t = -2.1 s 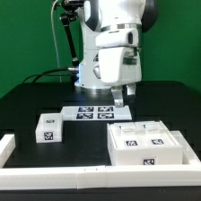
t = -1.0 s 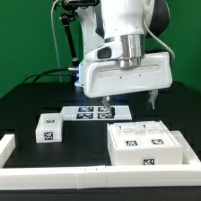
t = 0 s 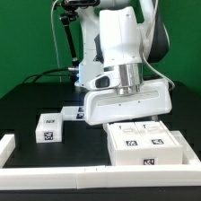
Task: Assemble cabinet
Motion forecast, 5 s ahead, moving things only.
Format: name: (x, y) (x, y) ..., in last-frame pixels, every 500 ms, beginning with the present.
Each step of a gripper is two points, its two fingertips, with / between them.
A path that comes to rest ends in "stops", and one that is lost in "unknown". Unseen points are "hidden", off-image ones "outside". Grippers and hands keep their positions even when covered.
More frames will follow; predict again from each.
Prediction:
white cabinet body with doors: (142, 145) (142, 145) (141, 144) (140, 139) (142, 132) (144, 130) (146, 129) (148, 129) (151, 129) (153, 133) (155, 136)
gripper: (115, 141)/(148, 135) (122, 142)/(141, 138) (130, 140)/(133, 140) (130, 131)/(130, 131) (134, 106)/(134, 106) (137, 96)/(137, 96) (139, 94)/(139, 94) (142, 87)/(142, 87) (143, 89)/(143, 89) (146, 84)/(146, 84) (149, 87)/(149, 87)

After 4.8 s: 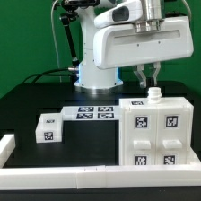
white rectangular cabinet top: (50, 127) (50, 127) (50, 127) (50, 127) (50, 127) (50, 127) (50, 127) (50, 127) (50, 127) (51, 126) (72, 103)
gripper: (148, 87)/(149, 87) (141, 92)/(151, 90) (90, 102)/(120, 98) (47, 105)/(79, 100) (48, 106)/(80, 101) (39, 114)/(71, 109) (32, 121)/(64, 116) (33, 128)/(64, 123) (34, 130)/(65, 125) (39, 130)/(60, 126) (58, 109)/(79, 106)

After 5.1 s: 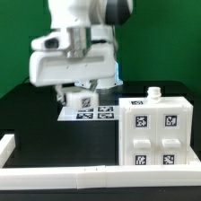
white rectangular cabinet top: (77, 98) (107, 76) (111, 77) (128, 73) (145, 68) (150, 75) (153, 80) (156, 84) (157, 88) stops
gripper: (64, 104)/(85, 101) (95, 80)/(119, 77) (98, 80)/(122, 78) (118, 70)/(144, 68) (128, 72)/(154, 69) (132, 79)/(159, 76) (139, 84)/(166, 81) (140, 91)/(167, 87) (142, 91)/(169, 88) (142, 91)/(169, 88) (141, 91)/(172, 88)

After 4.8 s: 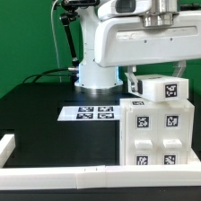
gripper: (142, 91)/(170, 88) (142, 90)/(174, 88) (145, 89)/(174, 88) (148, 89)/(171, 88) (151, 89)/(162, 90) (156, 88)/(154, 92) (158, 88)/(150, 94) (164, 82)/(156, 88) (170, 74)/(166, 77) (154, 76)/(177, 73) (147, 78)/(184, 71)

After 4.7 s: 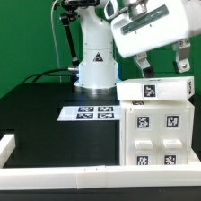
gripper: (151, 77)/(179, 72) (145, 78)/(187, 70) (139, 79)/(186, 68) (142, 80)/(180, 70) (145, 87)/(169, 77) (147, 91)/(164, 83) (146, 90)/(164, 84) (141, 90)/(171, 84) (140, 90)/(172, 85) (143, 88)/(173, 85) (146, 88)/(169, 86)

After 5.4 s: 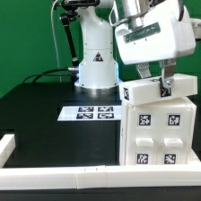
gripper: (150, 87)/(167, 87) (156, 85)/(157, 88) (162, 84)/(150, 89) (164, 83)/(149, 89) (167, 70)/(151, 73) (158, 73)/(164, 73) (152, 75)/(180, 70) (141, 78)/(184, 69) (139, 81)/(185, 71) (138, 85)/(176, 73) (142, 89)/(171, 78)

